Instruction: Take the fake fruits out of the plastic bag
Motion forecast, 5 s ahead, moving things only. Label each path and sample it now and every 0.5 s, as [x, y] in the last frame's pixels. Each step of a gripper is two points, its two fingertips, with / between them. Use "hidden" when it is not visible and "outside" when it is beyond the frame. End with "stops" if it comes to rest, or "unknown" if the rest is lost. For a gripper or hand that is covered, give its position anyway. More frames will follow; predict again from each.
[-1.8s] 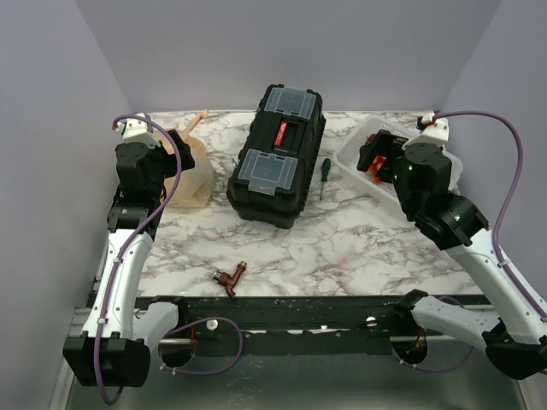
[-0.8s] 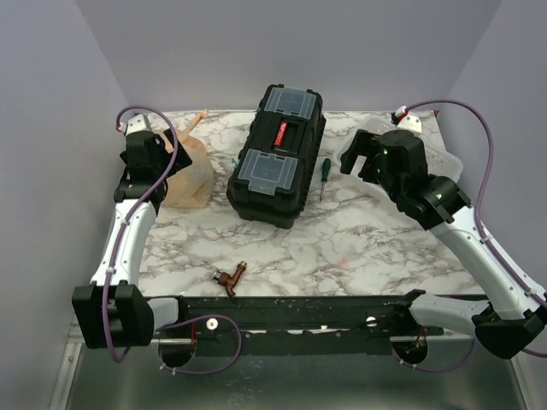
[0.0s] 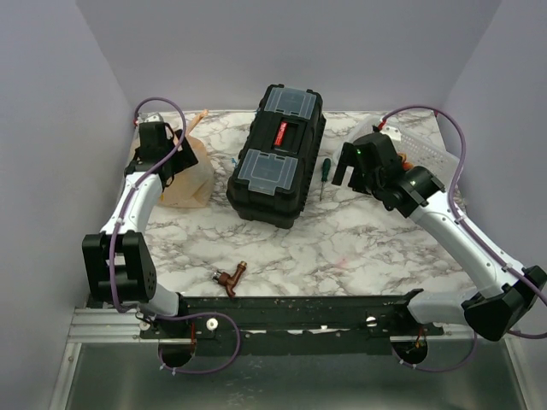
translucent orange plastic bag: [178, 169] [177, 170] [179, 175] [187, 192] [191, 205] [190, 209] stops
robot's left gripper: [166, 168]/[191, 157] [176, 170]/[181, 167] [177, 171]/[178, 171] [186, 196]/[186, 196] [189, 210]/[189, 210] [163, 185]/[183, 174] [165, 163]/[185, 152] [161, 169]/[182, 159] [170, 179]/[182, 170] [180, 189]/[188, 182] [184, 186]/[185, 186]
robot's right gripper: [338, 174]/[370, 182] [330, 182]/[361, 190] [324, 184]/[354, 191] [299, 193]/[328, 194] [241, 207]/[266, 199] [218, 207]/[242, 197] [196, 211]/[222, 199] [178, 208]/[205, 192] [189, 207]/[203, 199] [198, 209]/[203, 206] [205, 210]/[205, 210]

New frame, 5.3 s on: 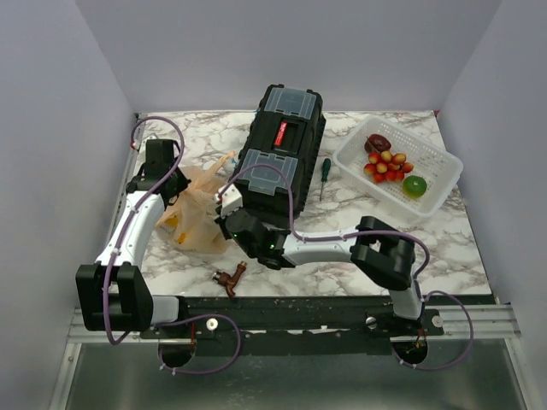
translucent orange plastic bag: [193, 209] [194, 208] [196, 209] [196, 208] [197, 206] [197, 207] [199, 208] [200, 210] [201, 212] [202, 215] [202, 218]
robot's left gripper: [180, 183]/[180, 183] [183, 176]/[183, 176] [185, 174]/[185, 174] [184, 176]/[184, 175] [181, 179]/[182, 179] [181, 176]/[181, 176] [182, 176]/[183, 176] [182, 178]/[182, 178] [177, 178]/[180, 176] [191, 193]/[203, 182] [201, 199]/[207, 191]
robot's right gripper: [219, 213]/[219, 213] [189, 213]/[215, 196] [185, 214]/[212, 197] [204, 197]/[204, 197] [222, 212]/[222, 212] [196, 216]/[218, 203] [184, 208]/[205, 196] [207, 209]/[207, 209] [219, 215]/[219, 215] stops

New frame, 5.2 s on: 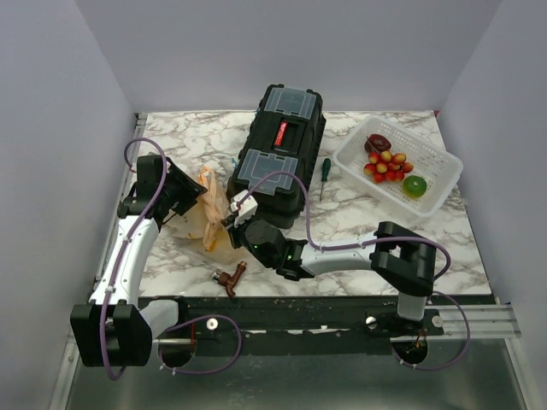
translucent orange plastic bag: [202, 219] [202, 218] [203, 221] [204, 221] [204, 223] [205, 225] [207, 225] stops
robot's left gripper: [196, 198]/[205, 188] [202, 188]/[202, 188] [202, 184]/[202, 183] [202, 188]/[202, 188] [199, 186]/[199, 186] [190, 190]/[191, 190] [192, 198]/[199, 191] [196, 212]/[213, 200] [207, 229]/[211, 227] [183, 207]/[183, 207] [181, 219]/[182, 219]
robot's right gripper: [222, 220]/[222, 220] [222, 221]/[222, 221] [231, 239]/[238, 233] [196, 220]/[217, 203] [222, 229]/[224, 228] [243, 231]/[243, 231] [248, 239]/[248, 239] [247, 241]/[247, 241] [246, 240]/[246, 240] [243, 235]/[244, 235] [219, 227]/[246, 210]

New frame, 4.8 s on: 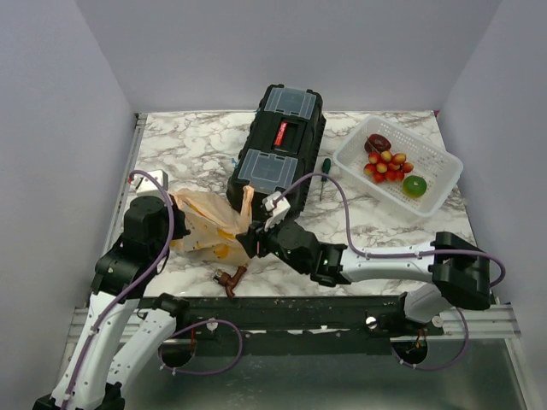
translucent orange plastic bag: [211, 226] [207, 228] [205, 226] [204, 225] [202, 225] [200, 225] [198, 225] stops
robot's left gripper: [182, 212]/[183, 212] [177, 223]/[179, 223] [164, 226]/[176, 224] [155, 218]/[156, 218] [158, 215]/[158, 215] [154, 217]/[155, 217] [145, 219]/[145, 219] [144, 211]/[158, 207] [138, 215]/[166, 203] [172, 245]/[193, 232] [177, 244]/[187, 236]
robot's right gripper: [236, 235]/[250, 226] [209, 218]/[236, 197] [218, 213]/[229, 206] [256, 231]/[257, 230] [242, 235]/[262, 223] [201, 214]/[230, 194] [186, 211]/[210, 193] [202, 236]/[213, 230] [201, 231]/[201, 231] [204, 223]/[204, 223] [207, 213]/[207, 213]

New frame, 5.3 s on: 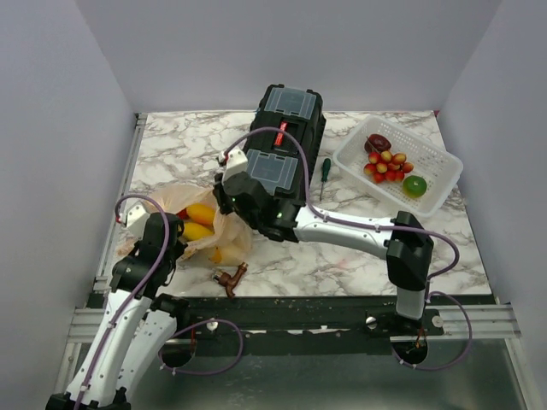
translucent orange plastic bag: [193, 226] [199, 222] [200, 223] [203, 223] [202, 224] [201, 231] [204, 238] [208, 243] [204, 243] [205, 243] [209, 244]
yellow fake fruit: [197, 231] [198, 228] [197, 227] [196, 226] [197, 227] [199, 230] [205, 233] [209, 236] stops
robot's left gripper: [174, 242]/[174, 242] [182, 233]/[182, 233] [187, 233]/[188, 233] [185, 233]/[185, 233] [184, 232]/[184, 232] [182, 231]/[182, 231] [190, 244]/[191, 244] [195, 251]/[202, 248] [181, 249]/[200, 244] [176, 228]/[202, 234] [195, 215]/[219, 226]
robot's right gripper: [215, 189]/[217, 189] [216, 172]/[239, 162] [190, 186]/[221, 171] [182, 167]/[215, 151] [169, 174]/[179, 170] [221, 240]/[226, 237] [217, 226]/[237, 215] [208, 226]/[233, 205] [214, 269]/[241, 254] [199, 269]/[224, 248] [194, 280]/[209, 248]

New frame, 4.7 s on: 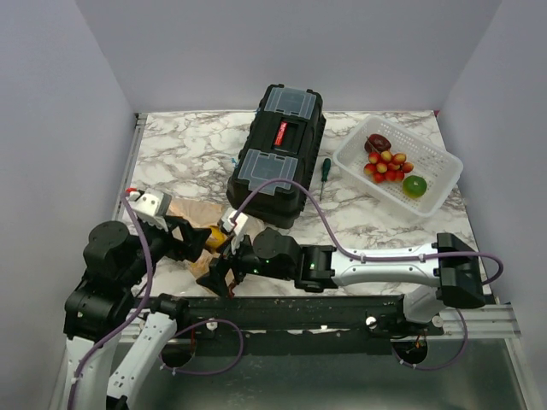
translucent orange plastic bag: [208, 243] [209, 244] [203, 246] [208, 250] [215, 255] [217, 257] [216, 258] [212, 247] [208, 242] stops
yellow fake fruit: [214, 237] [212, 237] [212, 239] [214, 245] [216, 253] [217, 255] hidden [209, 239] stops
robot's left gripper: [184, 218]/[210, 228] [185, 214]/[211, 222] [185, 213]/[216, 224] [160, 227]/[192, 217] [183, 236]/[209, 226] [198, 221]/[225, 222] [176, 225]/[203, 222] [176, 243]/[204, 242] [179, 241]/[209, 244] [199, 252]/[215, 239] [201, 240]/[203, 236]
robot's right gripper: [197, 279]/[215, 251] [209, 266]/[217, 252] [226, 254]/[226, 254] [254, 252]/[254, 252] [276, 271]/[295, 261] [228, 270]/[246, 248] [216, 261]/[219, 258] [197, 220]/[209, 214] [188, 218]/[202, 211] [189, 220]/[203, 213] [193, 225]/[210, 217]

